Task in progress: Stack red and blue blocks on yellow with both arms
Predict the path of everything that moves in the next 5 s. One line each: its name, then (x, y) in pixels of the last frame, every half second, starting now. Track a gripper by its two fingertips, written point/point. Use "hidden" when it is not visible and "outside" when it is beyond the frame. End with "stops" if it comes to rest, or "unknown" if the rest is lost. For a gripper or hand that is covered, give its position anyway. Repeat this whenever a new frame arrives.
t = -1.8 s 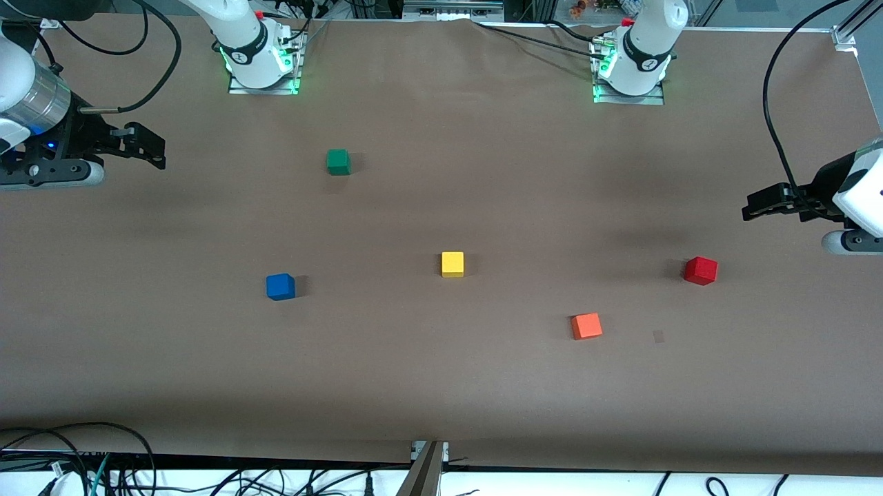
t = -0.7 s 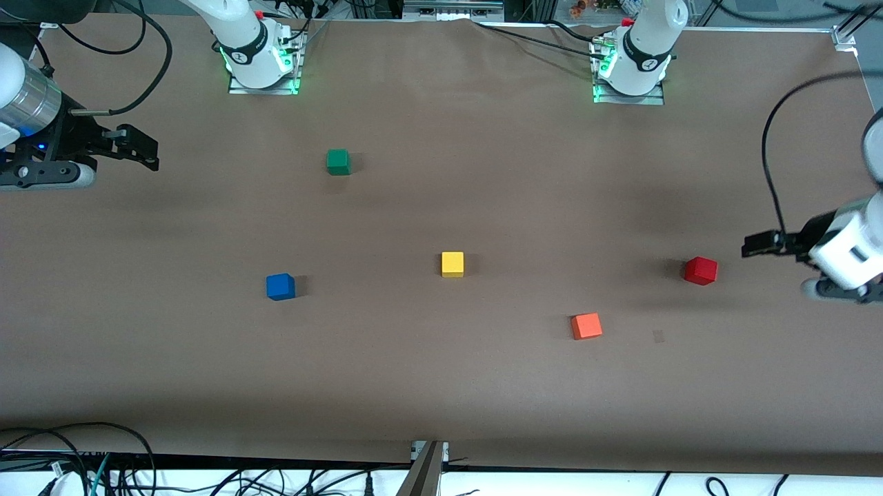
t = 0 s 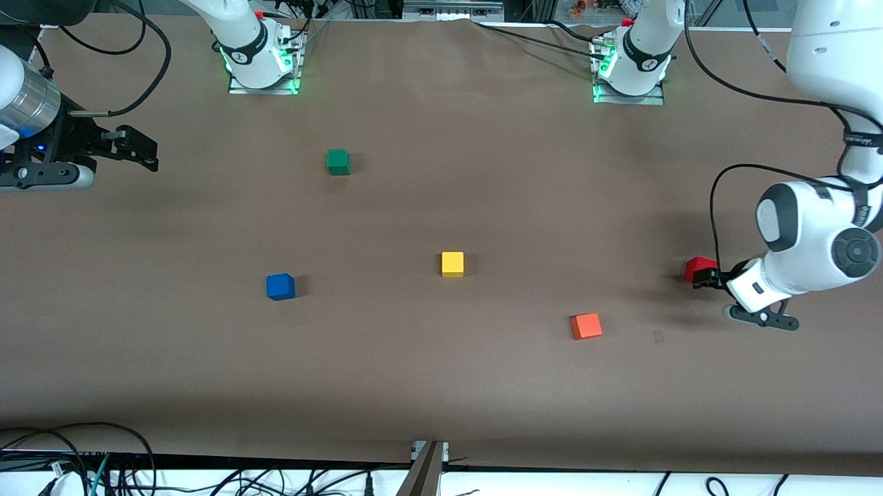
red block: (701, 270) (701, 270) (701, 270) (698, 274) hidden hidden hidden (465, 259) (460, 259) (453, 256) (453, 256)
robot's left gripper: (696, 285)/(736, 294) (689, 274)/(725, 283) (693, 270)/(721, 276) (691, 273)/(713, 279) (611, 282)/(635, 286) (482, 261)/(505, 264) (461, 259)/(484, 261) (449, 257)/(472, 258) (445, 258)/(468, 258) stops
robot's right gripper: (98, 168)/(154, 167) (97, 168)/(154, 167) (97, 168)/(154, 167) (97, 168)/(153, 167) (98, 176)/(154, 175) (99, 178)/(155, 176) (112, 189)/(169, 185) (113, 189)/(169, 184) (114, 189)/(170, 185) (145, 205)/(197, 200) (209, 260)/(251, 252)

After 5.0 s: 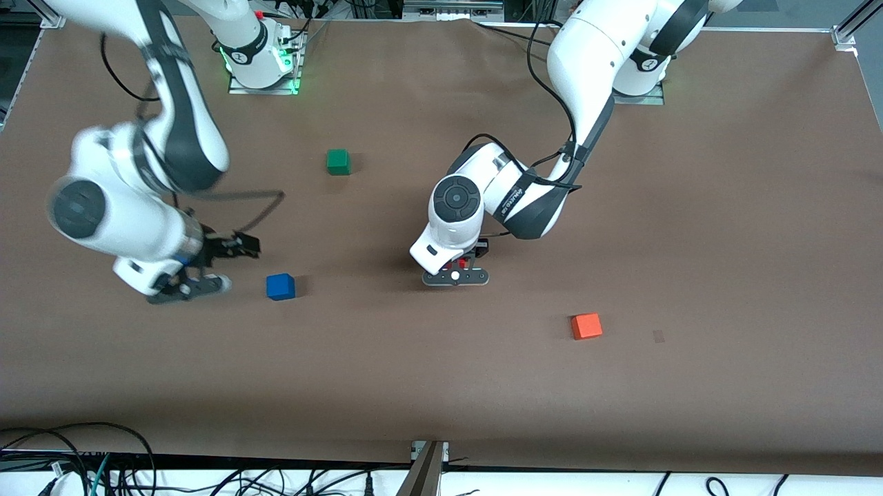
blue block: (280, 287) (280, 287) (280, 287) (280, 287) (291, 287) (342, 272) (427, 244) (451, 248) stops
robot's left gripper: (441, 257)/(463, 256) (438, 257)/(465, 257) (473, 276)/(514, 272) (629, 289)/(676, 276) (741, 253)/(797, 251) (746, 238)/(804, 241) (738, 212)/(794, 214) (734, 190)/(787, 192) (735, 193)/(788, 194) (743, 196)/(796, 195) (742, 196)/(794, 196)
robot's right gripper: (211, 262)/(254, 254) (248, 278)/(285, 270) (256, 279)/(290, 272) (262, 282)/(290, 276) (269, 285)/(289, 281) (319, 270)/(342, 265) (413, 237)/(438, 235) (433, 240)/(456, 239) (440, 238)/(462, 237) (441, 241)/(463, 240) (431, 242)/(469, 240)

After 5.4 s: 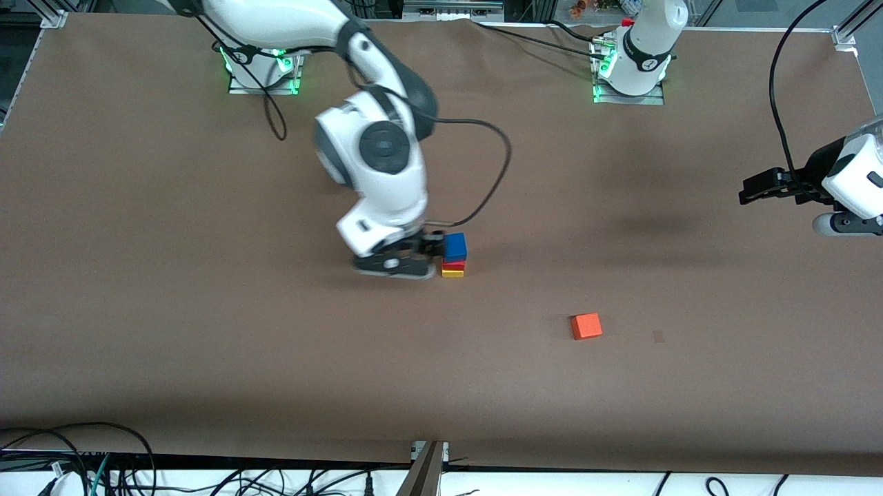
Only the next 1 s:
robot's right gripper: (382, 254)/(426, 260) (224, 238)/(272, 254) (117, 181)/(166, 192)

